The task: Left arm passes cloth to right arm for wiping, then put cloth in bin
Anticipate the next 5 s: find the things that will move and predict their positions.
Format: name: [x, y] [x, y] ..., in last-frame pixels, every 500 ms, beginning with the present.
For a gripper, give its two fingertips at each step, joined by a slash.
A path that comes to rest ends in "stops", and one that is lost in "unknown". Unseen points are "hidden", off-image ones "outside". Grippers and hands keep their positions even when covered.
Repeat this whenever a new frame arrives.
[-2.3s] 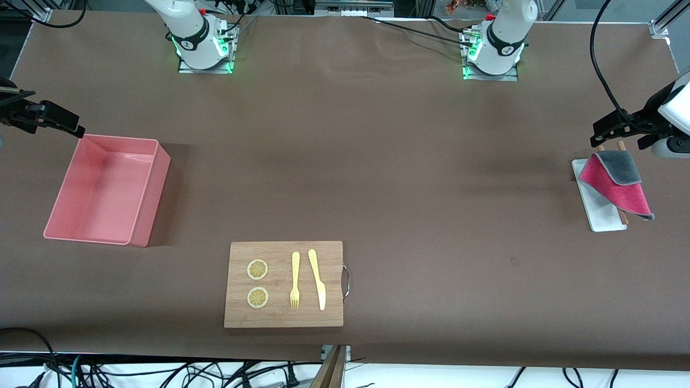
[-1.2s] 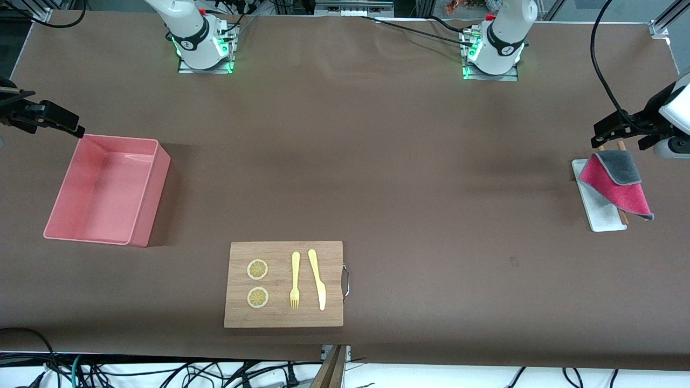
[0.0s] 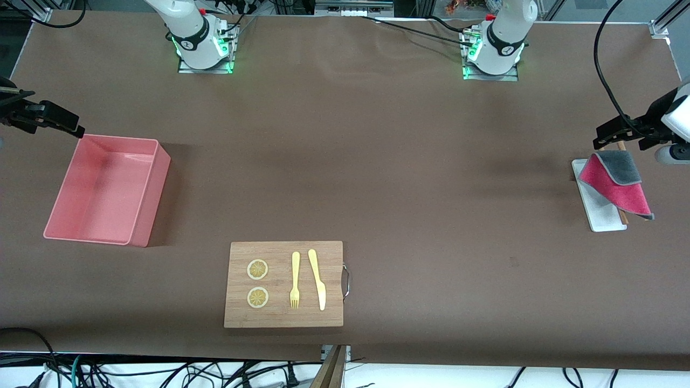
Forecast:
pink and grey cloth: [617, 182] [617, 182] [617, 182] [617, 182] [617, 182] [617, 182] [617, 182] [621, 183] [617, 186] [583, 190] [507, 184]
robot's left gripper: [596, 145]/[638, 145] [622, 164]/[659, 164] [623, 180]/[654, 181] [623, 187]/[651, 190] [629, 186]/[649, 188] [631, 184]/[645, 186] [634, 185]/[640, 186] [639, 185]/[640, 185] [642, 184]/[643, 184] [596, 182]/[597, 182] [514, 173]/[515, 173]
robot's right gripper: [37, 130]/[81, 134] [38, 131]/[82, 135] [43, 134]/[86, 138] [50, 136]/[92, 140] [58, 141]/[99, 144] [61, 143]/[102, 146] [61, 142]/[102, 145] [63, 142]/[104, 145] [83, 142]/[123, 143] [112, 150]/[150, 154] [162, 163]/[196, 173]

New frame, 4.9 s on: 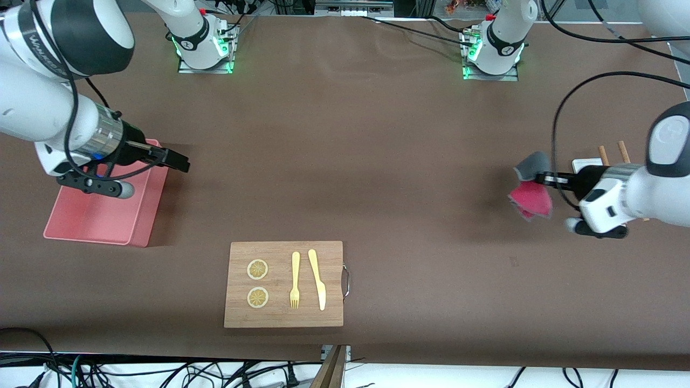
pink and grey cloth: [530, 186] [430, 167] [359, 158] [316, 157] [318, 161] stops
robot's left gripper: [539, 178]/[540, 178] [435, 153]/[436, 153] [328, 148]/[329, 147] [313, 150]/[313, 150] stops
robot's right gripper: [150, 160]/[185, 168] [202, 180]/[232, 193] [242, 186]/[269, 203] [247, 182]/[273, 200] [258, 170]/[282, 191] [267, 154]/[292, 176] [272, 140]/[293, 165] [277, 144]/[290, 175] [291, 141]/[300, 173] [313, 138]/[319, 160] [321, 150]/[321, 151]

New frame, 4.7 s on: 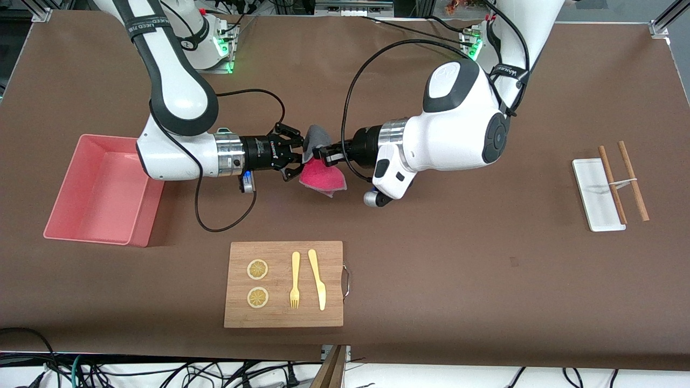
pink and grey cloth: [321, 163] [321, 166] [323, 164] [325, 165] [317, 170] [313, 171] [301, 175] [270, 180] [239, 184] [263, 181] [298, 178]
robot's left gripper: [314, 152]/[315, 152] [315, 152]/[315, 152] [314, 155]/[320, 153] [314, 162]/[332, 154] [319, 166]/[346, 152] [346, 158]/[375, 146] [425, 158]/[453, 141] [506, 132]/[538, 122] [525, 128]/[567, 127] [544, 147]/[587, 146] [558, 151]/[600, 149]
robot's right gripper: [318, 142]/[321, 156] [321, 150]/[321, 151] [322, 150]/[322, 150] [321, 149]/[321, 150] [309, 153]/[310, 153] [310, 154]/[310, 155] [277, 174]/[278, 174] [222, 184]/[222, 185] [199, 189]/[199, 189] [247, 190]/[248, 190] [304, 179]/[304, 179]

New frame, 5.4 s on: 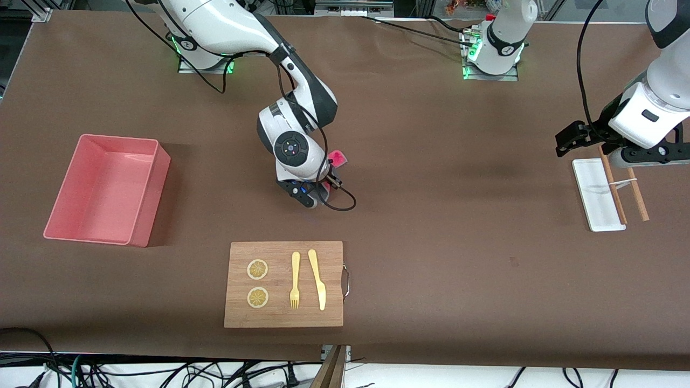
pink and grey cloth: [326, 174] [314, 176] [281, 181] [243, 188] [207, 189] [159, 183] [111, 177] [86, 178] [106, 183] [113, 182] [114, 183]
robot's left gripper: [558, 152]/[600, 150] [548, 150]/[591, 150] [549, 151]/[592, 150] [549, 151]/[592, 151] [550, 152]/[592, 151] [550, 152]/[593, 151] [549, 152]/[592, 151] [549, 152]/[592, 151] [550, 152]/[593, 151] [549, 151]/[593, 151] [544, 150]/[587, 150]
robot's right gripper: [327, 177]/[327, 178] [304, 185]/[304, 186] [242, 195]/[243, 195] [202, 200]/[203, 200] [181, 197]/[182, 197] [122, 176]/[123, 176] [66, 164]/[66, 164] [54, 171]/[54, 170] [77, 179]/[78, 179] [101, 186]/[101, 186] [98, 191]/[116, 188]

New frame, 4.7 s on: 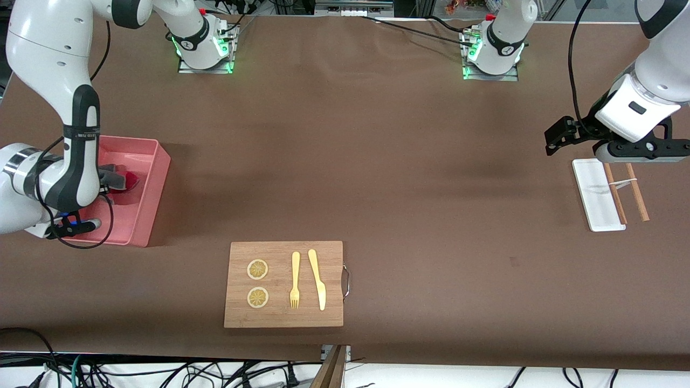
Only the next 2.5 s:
pink and grey cloth: [113, 181] [115, 183] [116, 185] [117, 189] [118, 194] [119, 198]
robot's right gripper: [103, 188]/[106, 188] [93, 192]/[118, 188] [89, 196]/[119, 190] [82, 198]/[114, 193] [73, 170]/[109, 168] [53, 139]/[93, 136]

